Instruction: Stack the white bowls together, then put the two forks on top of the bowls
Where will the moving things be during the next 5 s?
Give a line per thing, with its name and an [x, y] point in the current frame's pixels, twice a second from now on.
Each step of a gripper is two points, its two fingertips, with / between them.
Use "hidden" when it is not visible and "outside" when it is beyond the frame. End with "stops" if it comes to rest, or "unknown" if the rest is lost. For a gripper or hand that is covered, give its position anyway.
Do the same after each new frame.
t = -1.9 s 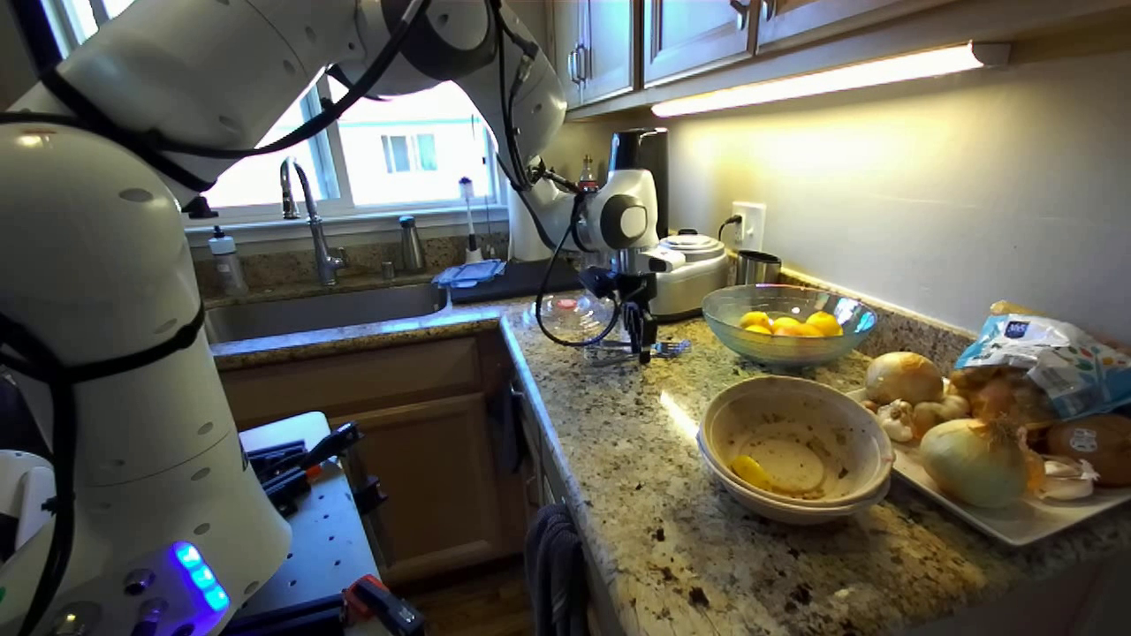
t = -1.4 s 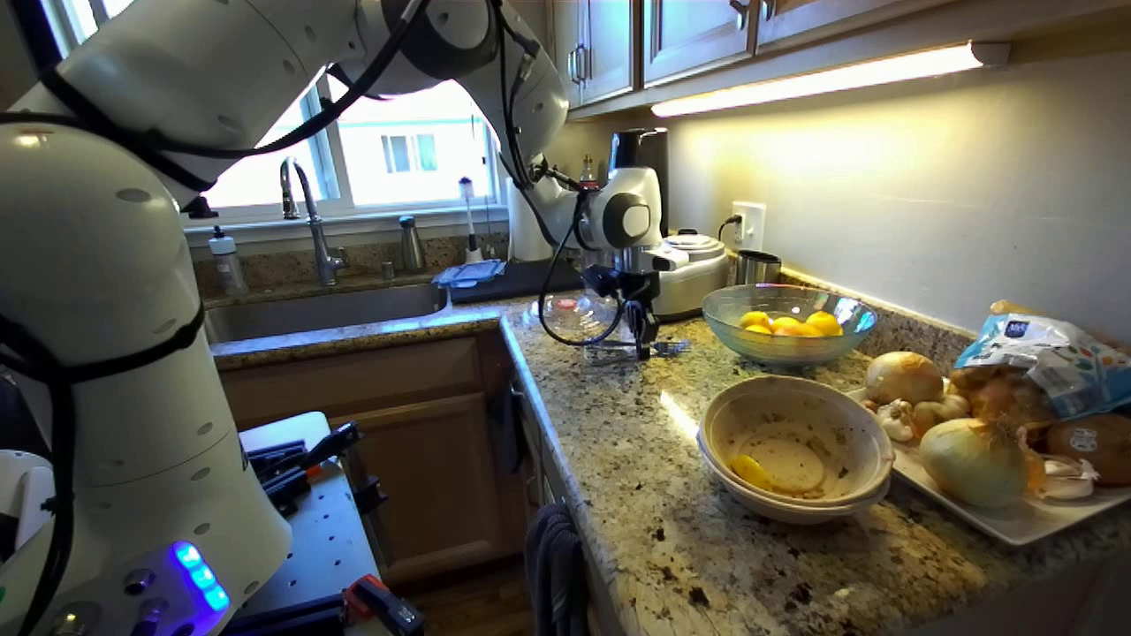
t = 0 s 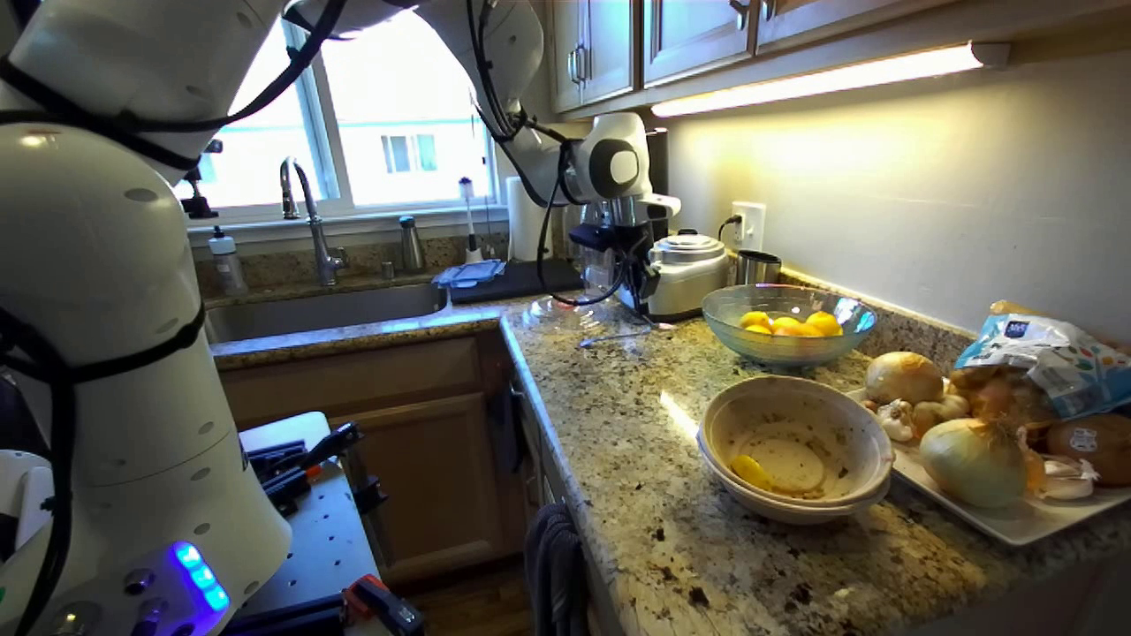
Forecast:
silver fork: [640, 318] [643, 316] [653, 345] [662, 375] stops
gripper: [643, 312]/[642, 312] [646, 310]/[644, 309] [662, 295]/[660, 295] [657, 291]/[653, 293] [635, 315]/[634, 314] [630, 341]/[644, 333] [625, 351]/[644, 340] [632, 364]/[659, 353] [638, 384]/[666, 374] [653, 380]/[665, 376] [659, 379]/[662, 377]

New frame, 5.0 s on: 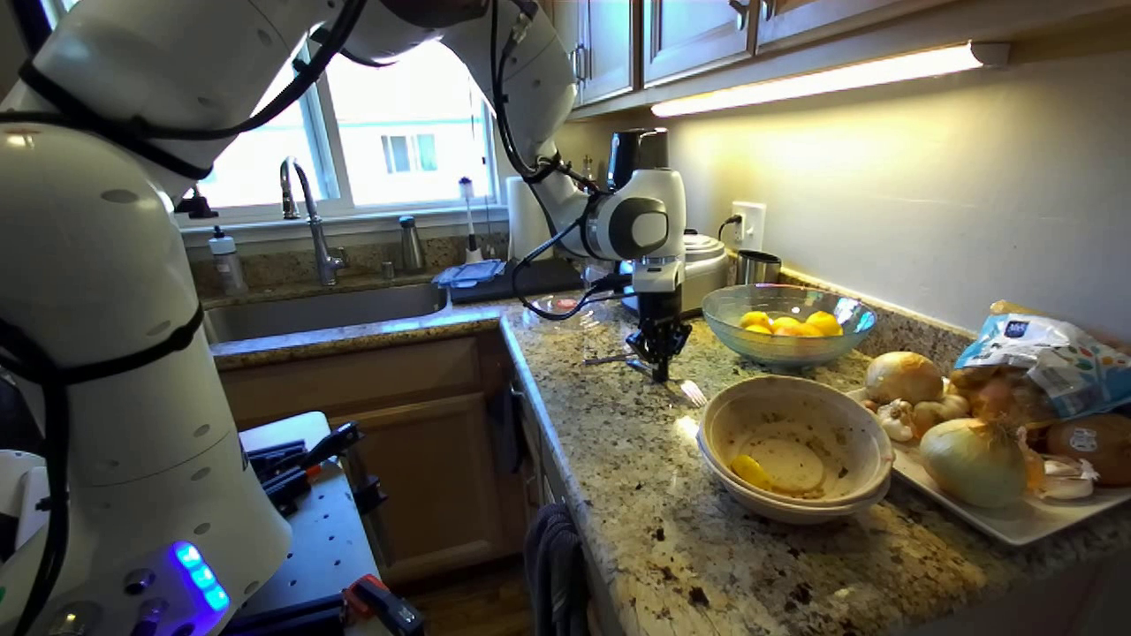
silver fork: [666, 380] [677, 355] [699, 336] [721, 340] [721, 343] [730, 352] [750, 364] [752, 376] [749, 387] [755, 427] [758, 443]
gripper: [659, 379]/[662, 377] [663, 361]/[666, 359] [689, 340]/[693, 338] [711, 345]/[714, 343] [704, 345]/[708, 344] [720, 352]/[724, 351] [754, 372]/[758, 371] [749, 385]/[753, 383] [748, 398]/[752, 396] [740, 407]/[759, 399] [733, 398]/[775, 379]

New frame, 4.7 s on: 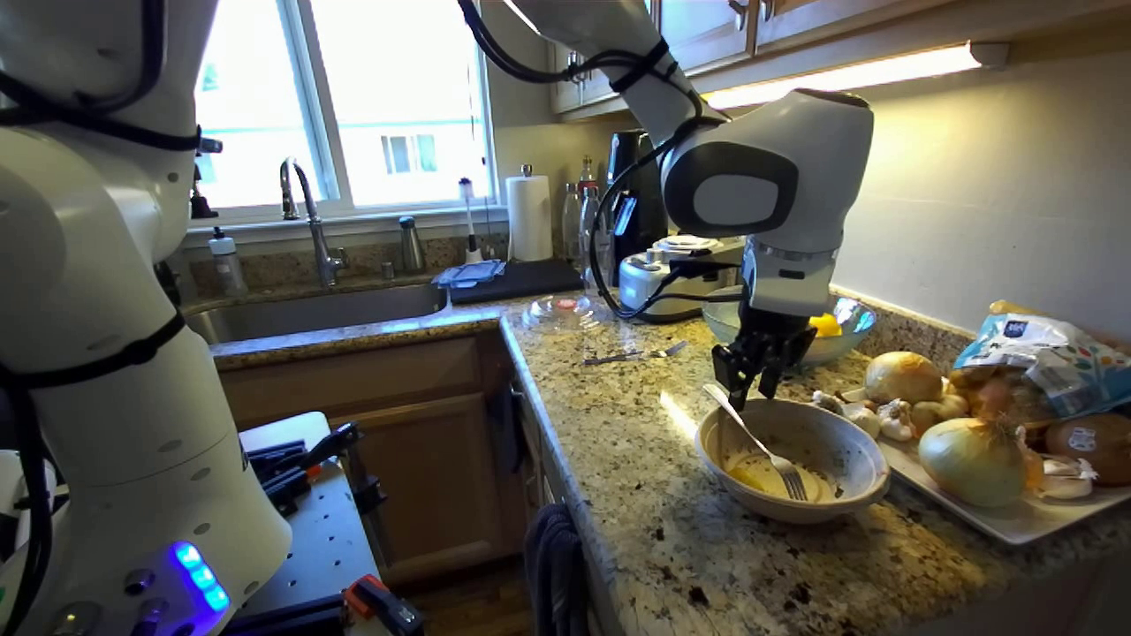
gripper: [738, 407]/[766, 396] [727, 386]/[773, 363] [696, 349]/[724, 324] [665, 323]/[676, 301] [664, 323]/[674, 301] [648, 328]/[646, 306] [659, 334]/[642, 313] [650, 340]/[632, 321] [650, 352]/[632, 333] [645, 361]/[629, 343] [645, 365]/[630, 348]

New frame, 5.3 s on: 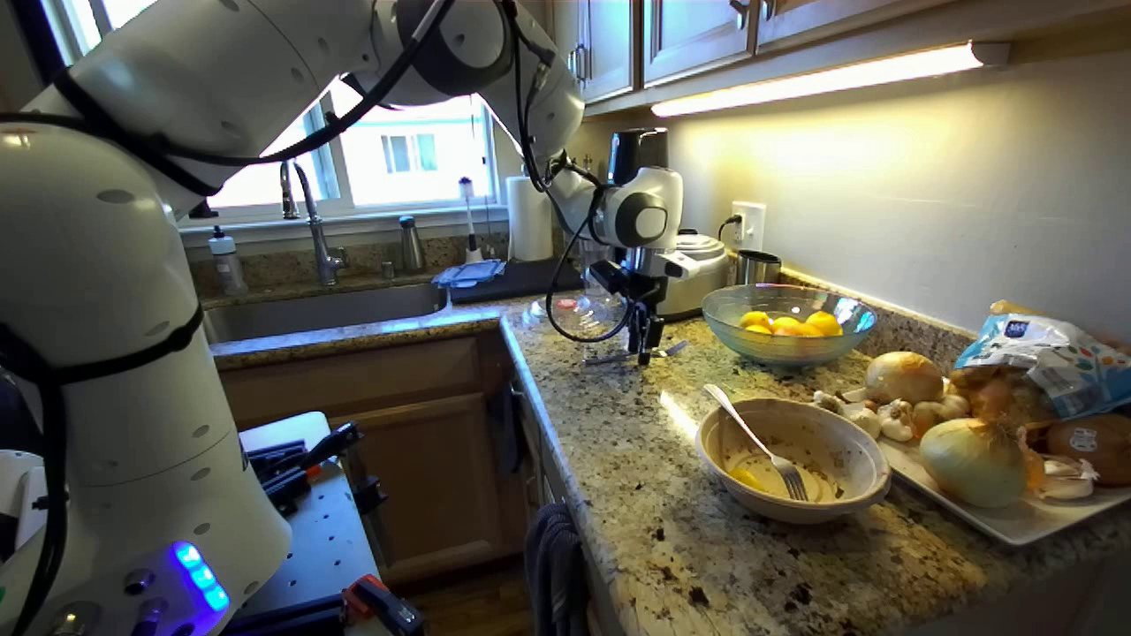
silver fork: [636, 355] [635, 355] [633, 352] [633, 313] [644, 283] [665, 285] [677, 298] [703, 317] [728, 336] [745, 364] [759, 389]
gripper: [644, 362]/[634, 350] [641, 357]/[639, 354] [639, 352]/[638, 350] [646, 311]/[645, 309] [650, 285]/[650, 283] [675, 292]/[676, 290] [677, 299]/[679, 297] [696, 306]/[698, 304] [743, 331]/[747, 329] [737, 367]/[742, 366] [750, 390]/[754, 389]

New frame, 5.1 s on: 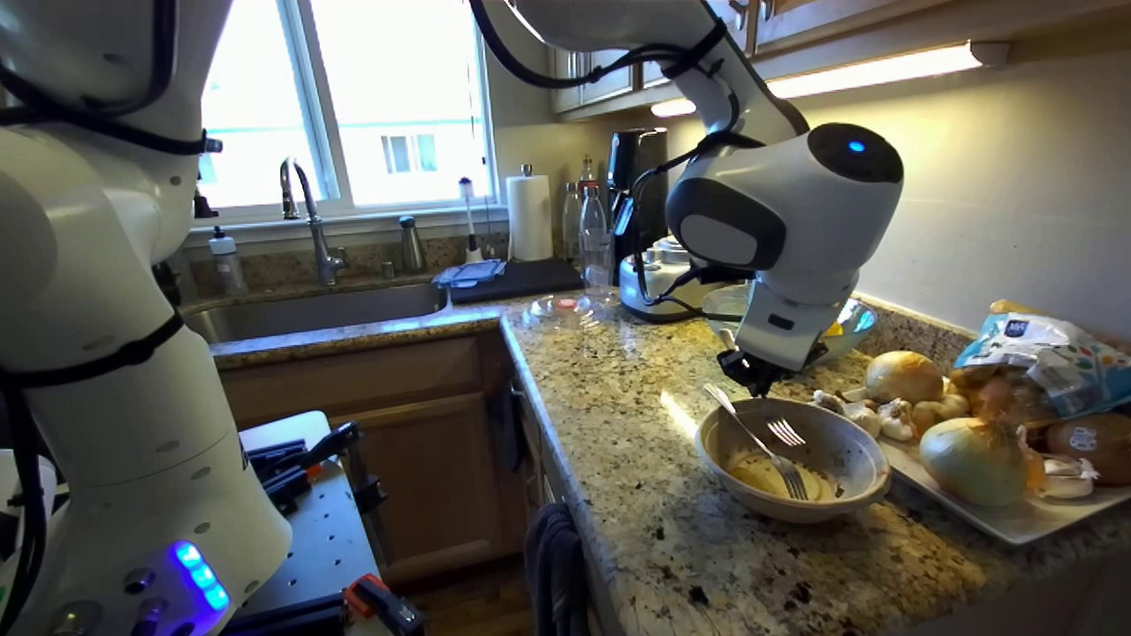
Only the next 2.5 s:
silver fork: [762, 392] [777, 425] [773, 438] stops
gripper: [753, 394]/[758, 393] [767, 416]/[773, 415] [760, 417]/[795, 406] [746, 374]/[802, 345] [726, 319]/[759, 282] [695, 284]/[704, 254]

